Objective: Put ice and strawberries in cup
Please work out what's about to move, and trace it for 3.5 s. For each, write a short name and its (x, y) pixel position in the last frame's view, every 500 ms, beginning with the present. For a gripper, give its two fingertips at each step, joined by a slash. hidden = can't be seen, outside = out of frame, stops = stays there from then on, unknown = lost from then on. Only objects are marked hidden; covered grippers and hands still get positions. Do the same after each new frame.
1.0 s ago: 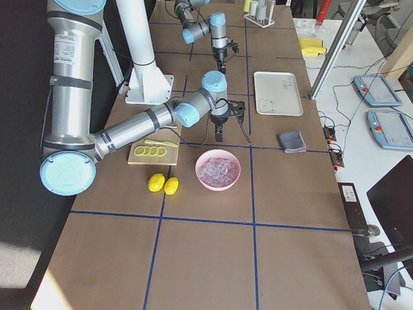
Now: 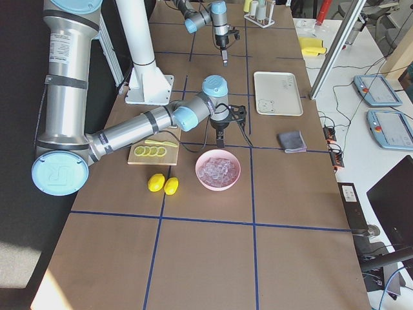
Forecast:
robot's left gripper: (224, 62)/(225, 67) (230, 36)/(228, 43) (232, 9)/(228, 15) outside/(221, 1) stops
robot's right gripper: (223, 130)/(222, 147) (227, 154)/(230, 173) (223, 170)/(227, 191) (218, 172)/(221, 193) (216, 173)/(218, 195) (214, 175)/(217, 197) (214, 187)/(216, 209) (215, 191)/(217, 213)

